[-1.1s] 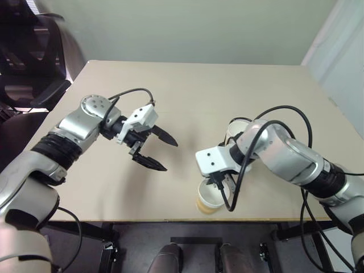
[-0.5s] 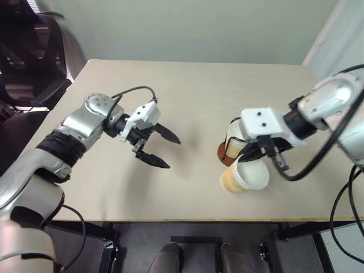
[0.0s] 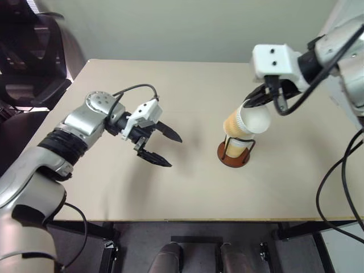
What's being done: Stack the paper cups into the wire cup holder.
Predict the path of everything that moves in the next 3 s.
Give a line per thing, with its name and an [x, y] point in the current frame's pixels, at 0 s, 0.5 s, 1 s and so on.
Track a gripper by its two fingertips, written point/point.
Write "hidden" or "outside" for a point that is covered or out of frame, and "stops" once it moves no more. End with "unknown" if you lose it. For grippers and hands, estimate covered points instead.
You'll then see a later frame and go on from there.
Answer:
tan and white paper cup: [246, 120] [245, 118] [251, 119] [252, 129] [249, 133] [242, 139] [242, 139]
left gripper: [182, 142]/[172, 166] [179, 142]/[168, 166] [179, 142]/[169, 166] [180, 143]/[170, 166] [179, 142]/[168, 166] [181, 136]/[173, 159] [185, 126]/[180, 148]
right gripper: [243, 106]/[243, 102] [250, 105]/[249, 100] [257, 107]/[255, 102] [255, 117]/[254, 112] [250, 120]/[247, 105] [243, 123]/[242, 93] [250, 121]/[257, 91]

